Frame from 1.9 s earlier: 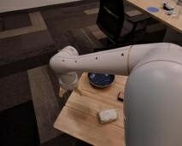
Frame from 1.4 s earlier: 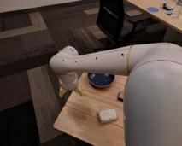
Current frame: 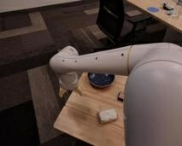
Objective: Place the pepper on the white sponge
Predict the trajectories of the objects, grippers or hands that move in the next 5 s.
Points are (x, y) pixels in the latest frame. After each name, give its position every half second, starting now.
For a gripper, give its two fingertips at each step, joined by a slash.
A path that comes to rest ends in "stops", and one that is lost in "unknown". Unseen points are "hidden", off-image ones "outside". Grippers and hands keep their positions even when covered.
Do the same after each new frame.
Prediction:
robot's right gripper: (64, 95)/(82, 94) (64, 95)/(82, 94) (64, 95)/(82, 94) (64, 95)/(82, 93) (81, 93)/(99, 91) (93, 95)/(110, 92) (96, 97)/(113, 94) (121, 102)/(136, 97) (127, 105)/(139, 96) (134, 105)/(147, 96) (146, 116)/(161, 109)

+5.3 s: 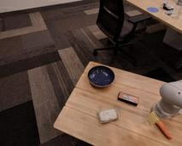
orange pepper: (161, 125) (161, 125) (161, 125) (154, 120) (135, 114) (127, 111) (116, 111) (107, 114) (107, 115) stops
robot's right gripper: (151, 122)/(167, 116) (151, 123)/(166, 118) (154, 123)/(162, 120) (151, 115)/(152, 115) (130, 110)/(131, 109) (121, 110)/(122, 108) (111, 106)/(111, 105) (103, 111)/(103, 109) (106, 112)/(106, 110) (109, 118)/(105, 105) (110, 122)/(104, 101)

